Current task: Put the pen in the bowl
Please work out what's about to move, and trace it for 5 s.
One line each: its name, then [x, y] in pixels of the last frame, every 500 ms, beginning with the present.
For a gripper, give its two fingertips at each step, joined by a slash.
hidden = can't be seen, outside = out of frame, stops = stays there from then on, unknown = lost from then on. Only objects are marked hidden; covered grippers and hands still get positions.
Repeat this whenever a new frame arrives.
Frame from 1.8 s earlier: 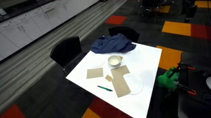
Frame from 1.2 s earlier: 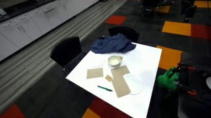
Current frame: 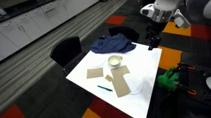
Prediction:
gripper: [147, 38]/[150, 49] [134, 52]/[135, 63] [122, 63]/[123, 74] [111, 69]/[109, 81] [106, 75]/[103, 86] [105, 76]/[102, 86] [105, 77]/[102, 87] [107, 78]/[104, 88] [107, 80]/[105, 89] [106, 82]/[104, 90] [105, 84]/[104, 90]

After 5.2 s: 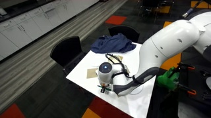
green pen: [105, 88] [104, 88] [100, 84] [99, 75] [101, 64] [104, 58] [107, 56] [110, 54] [112, 55] [112, 56] [113, 58]
gripper: [105, 86]/[104, 89] [104, 87]/[104, 88] [101, 84]/[100, 85] [99, 74]/[98, 76] [101, 64]/[101, 65] [104, 57]/[103, 58] [110, 54]/[109, 55] [112, 53]/[111, 54] [112, 53]/[111, 53] [113, 55]/[112, 55] [115, 53]/[110, 57]

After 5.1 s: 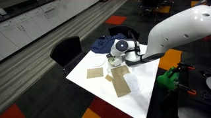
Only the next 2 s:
gripper: [116, 53]/[109, 56] [115, 52]/[108, 57] [117, 54]/[110, 60] [124, 55]/[116, 62] [127, 57]/[120, 64]

